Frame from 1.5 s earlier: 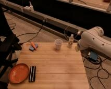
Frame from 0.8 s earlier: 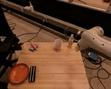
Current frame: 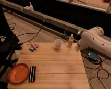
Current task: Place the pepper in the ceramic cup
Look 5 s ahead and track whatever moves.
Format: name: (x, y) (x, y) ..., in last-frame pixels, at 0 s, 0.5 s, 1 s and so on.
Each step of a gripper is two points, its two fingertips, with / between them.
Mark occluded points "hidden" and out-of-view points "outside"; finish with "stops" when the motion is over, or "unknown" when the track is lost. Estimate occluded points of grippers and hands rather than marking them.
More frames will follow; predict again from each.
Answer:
robot's right gripper: (76, 50)/(81, 48) (76, 50)/(81, 48) (70, 46)/(75, 45) (54, 38)/(59, 36) (53, 38)/(58, 37) (47, 42)/(51, 41) (41, 44)/(44, 43) (37, 45)/(43, 43) (37, 45)/(43, 43) (36, 44)/(42, 43) (34, 44)/(39, 42)

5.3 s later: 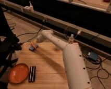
orange toy pepper: (34, 46) (34, 46) (34, 46) (33, 45) (33, 45) (34, 44) (36, 41) (41, 38) (46, 36) (47, 35) (48, 35)
robot's right gripper: (34, 43)/(39, 42) (34, 45)/(40, 43) (34, 47)/(40, 46) (33, 48)/(39, 47) (35, 47)/(37, 47) (37, 46)/(37, 46) (39, 43)/(40, 43) (44, 40)/(44, 40) (48, 39)/(49, 39) (50, 39)/(50, 39) (50, 39)/(50, 39)

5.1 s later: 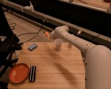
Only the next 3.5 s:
orange toy pepper: (48, 35) (55, 36) (60, 39) (60, 41) (60, 43) (61, 43) stops
robot's right gripper: (51, 38)/(51, 38) (58, 39)/(59, 39) (62, 42)/(63, 42) (62, 44)/(62, 44) (61, 46)/(62, 46) (58, 46)/(66, 47) (57, 44)/(67, 46) (57, 41)/(68, 43)

